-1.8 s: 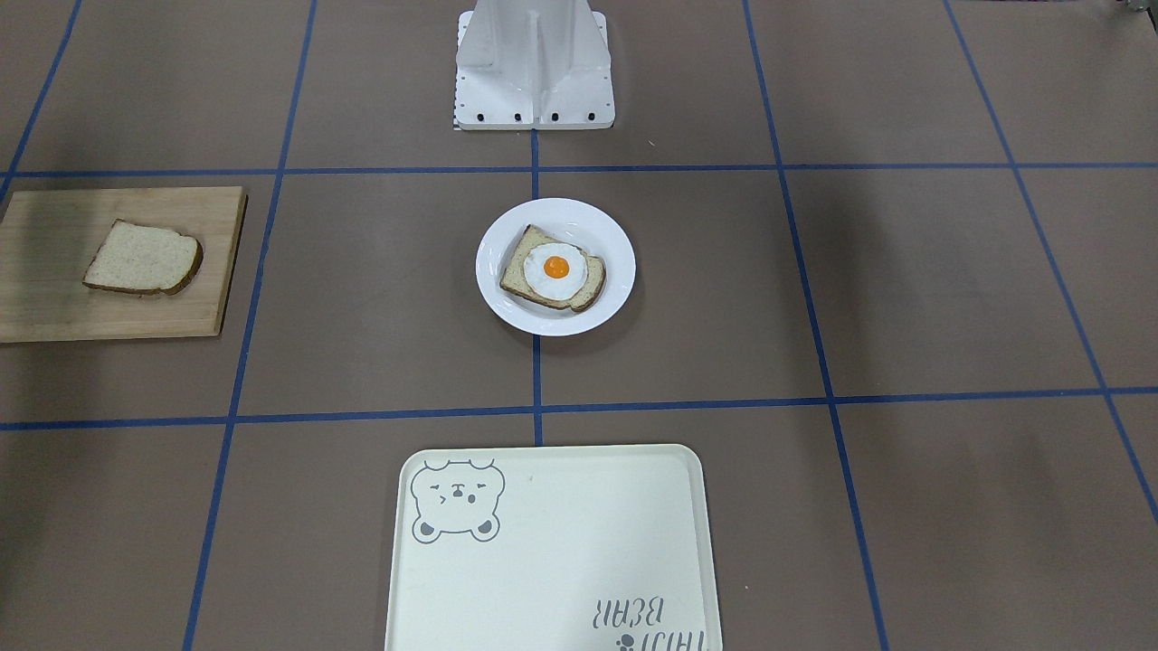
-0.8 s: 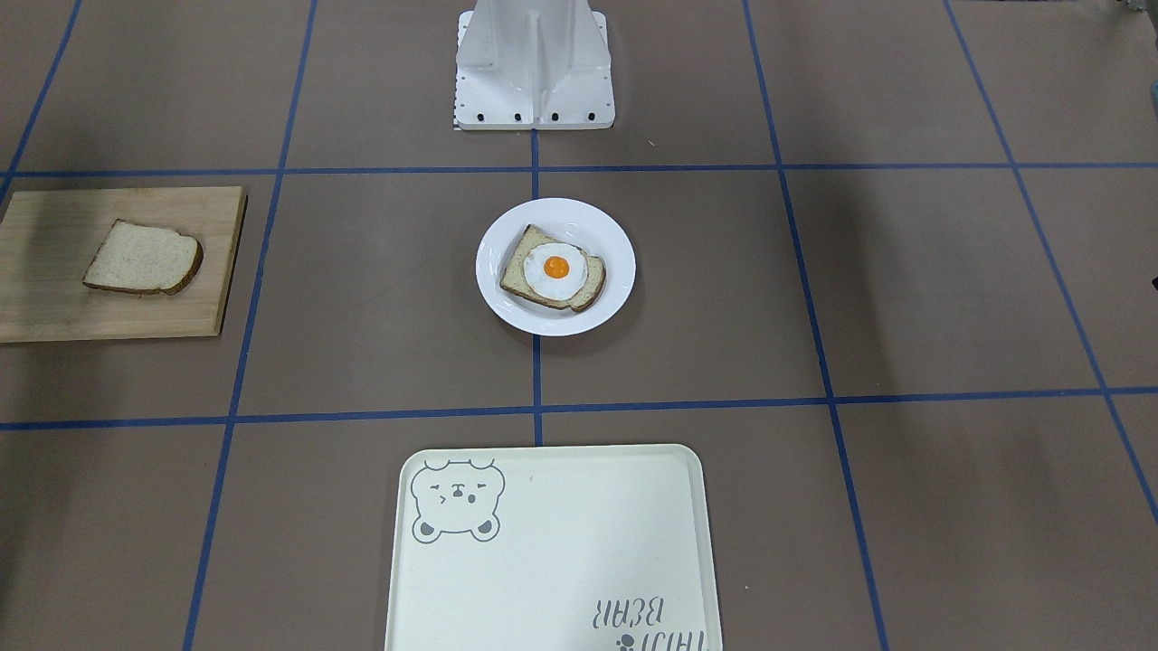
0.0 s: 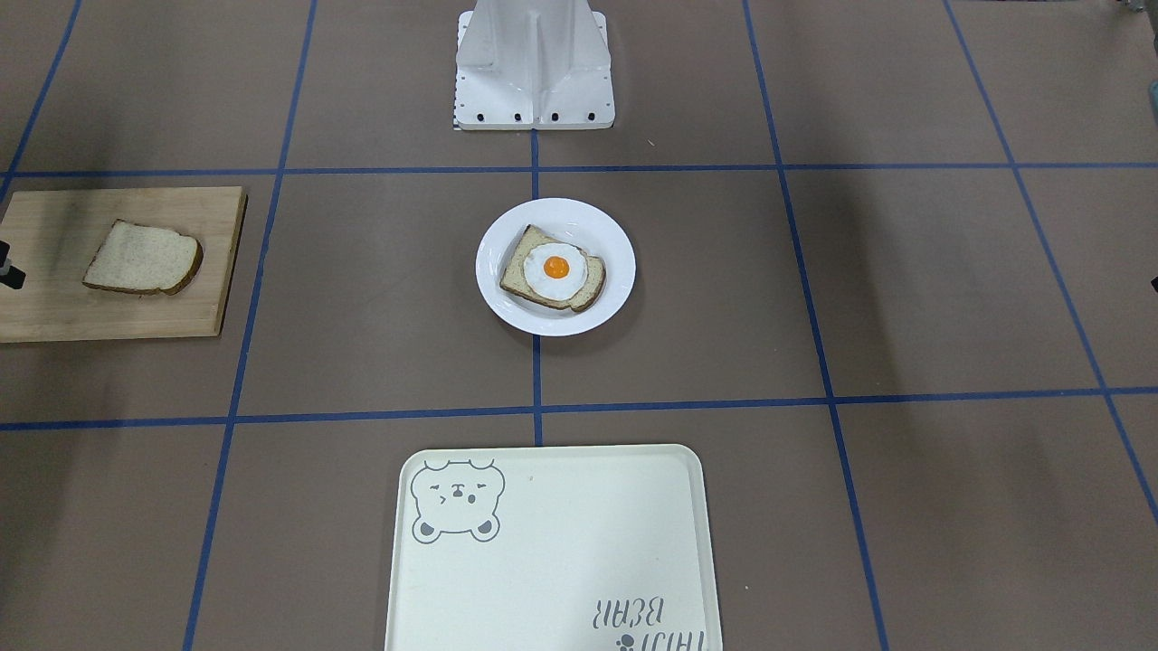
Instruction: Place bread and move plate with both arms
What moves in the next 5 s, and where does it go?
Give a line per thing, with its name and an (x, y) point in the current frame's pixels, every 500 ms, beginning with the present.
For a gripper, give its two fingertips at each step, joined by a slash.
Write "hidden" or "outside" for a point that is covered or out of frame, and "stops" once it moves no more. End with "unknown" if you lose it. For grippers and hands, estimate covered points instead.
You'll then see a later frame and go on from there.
plain bread slice: (143, 259) (143, 259) (143, 259) (143, 259) (143, 259) (147, 257) (153, 255) (164, 254) (182, 257) (264, 260) (399, 250)
robot's right gripper: (20, 281)/outside (80, 259)/(19, 270) (105, 260)/(44, 271) (110, 262)/(55, 271) (116, 263)/(65, 271) (105, 269)/(87, 271) (103, 267)/(99, 268) (109, 260)/(107, 260) (117, 252)/(115, 252) (193, 266)/(191, 267) (351, 256)/(350, 256)

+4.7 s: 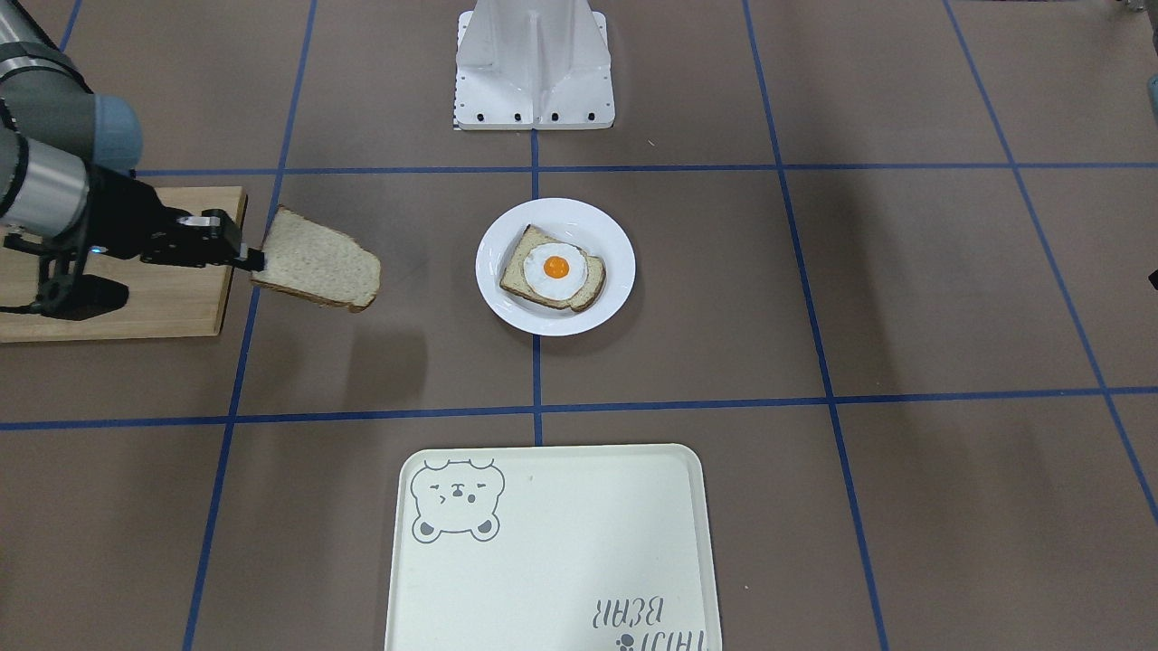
plain bread slice: (315, 260) (466, 242) (509, 245) (538, 250) (555, 254) stops
robot's left gripper: outside/(1156, 284) outside/(1156, 284) outside/(1153, 271) outside/(1151, 265) outside/(1151, 264) outside/(1151, 264) outside/(1141, 274) (1021, 277)/(966, 274) (757, 258)/(705, 260) (668, 260)/(627, 260) (660, 283)/(630, 282)
robot's right gripper: (256, 264)/(254, 265) (427, 248)/(425, 248) (525, 244)/(523, 244) (531, 255)/(529, 256) (512, 259)/(510, 259) (518, 259)/(506, 260) (506, 260)/(455, 264) (386, 318)/(331, 319) (239, 352)/(179, 354) (204, 346)/(141, 349) (203, 344)/(140, 347)

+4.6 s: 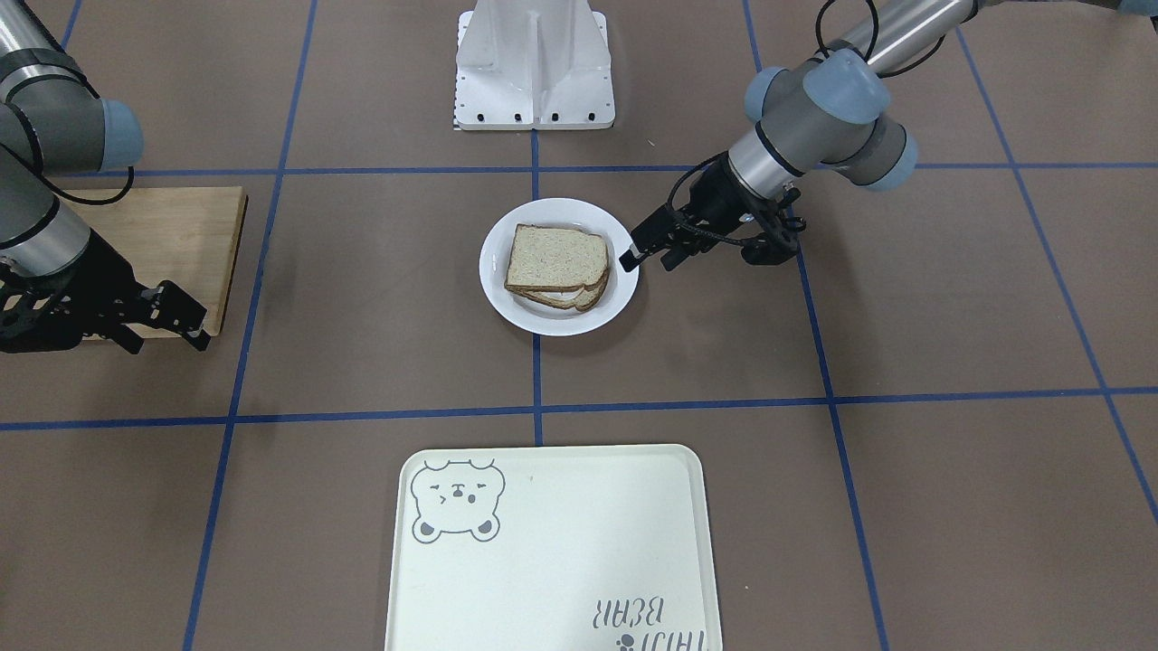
plain bread slice: (555, 259) (555, 259) (554, 259) (552, 260) (549, 260) (548, 260) (548, 260) (546, 261) (543, 262) (537, 262) (536, 287)
white round plate: (559, 266) (559, 266) (558, 266) (555, 267) (553, 267) (552, 268) (552, 268) (550, 268) (547, 269) (542, 267) (544, 289)
bread slice with fried egg: (557, 271) (557, 271) (556, 271) (554, 271) (551, 271) (550, 271) (550, 271) (548, 272) (545, 273) (541, 270) (542, 291)
robot's left gripper: (663, 266)/(625, 266) (664, 283)/(634, 282) (655, 270)/(625, 266) (638, 259)/(614, 256) (632, 257)/(613, 255) (636, 255)/(617, 253) (628, 248)/(608, 246) (618, 245)/(608, 244) (612, 243)/(605, 242) (604, 236)/(602, 236) (591, 222)/(590, 221)
robot's right gripper: (203, 345)/(141, 348) (203, 344)/(140, 347) (200, 343)/(137, 346) (191, 346)/(128, 349) (187, 340)/(125, 343) (182, 336)/(121, 340) stops

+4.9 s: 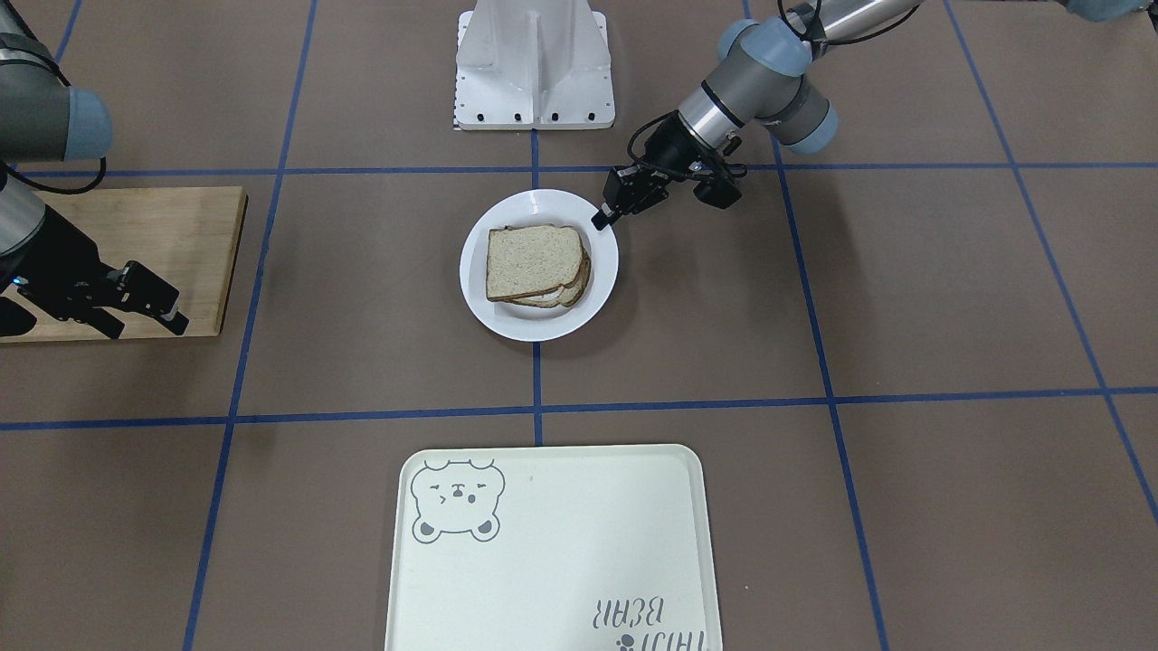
plain bread slice: (532, 262) (547, 350) (562, 437) (576, 525) (563, 540) (548, 552) (550, 546) stops
white round plate: (539, 266) (555, 351) (571, 436) (587, 521) (575, 536) (561, 546) stops
bread slice with fried egg: (537, 268) (553, 352) (569, 437) (585, 521) (573, 535) (559, 544) stops
robot's left gripper: (595, 224)/(593, 224) (587, 222)/(585, 222) (610, 305)/(609, 305) (637, 438)/(636, 439) (619, 476)/(618, 477) (603, 465)/(602, 467) (604, 462)/(602, 464) (611, 446)/(601, 460) (667, 379)/(646, 393) (796, 370)/(758, 367) (1002, 411)/(938, 407)
robot's right gripper: (182, 329)/(122, 333) (181, 329)/(120, 333) (163, 334)/(102, 337) (126, 340)/(65, 340) (105, 337)/(46, 336) (101, 339)/(41, 338) (97, 340)/(37, 337) (89, 342)/(28, 339) (88, 341)/(26, 337) (55, 346)/outside outside

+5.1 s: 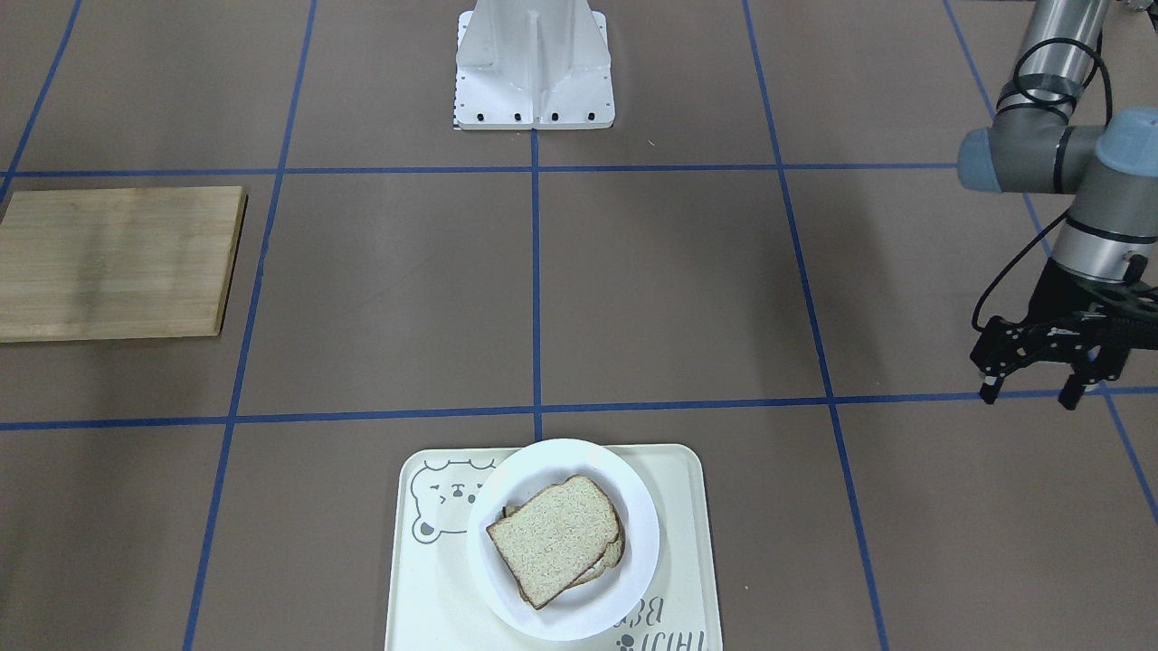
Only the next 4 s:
robot's left gripper: (1055, 406)/(982, 401) (1125, 322)/(1045, 311) (1146, 255)/(1077, 239) (1144, 241)/(1078, 225) (1142, 233)/(1077, 215) (1151, 231)/(1086, 214) stops

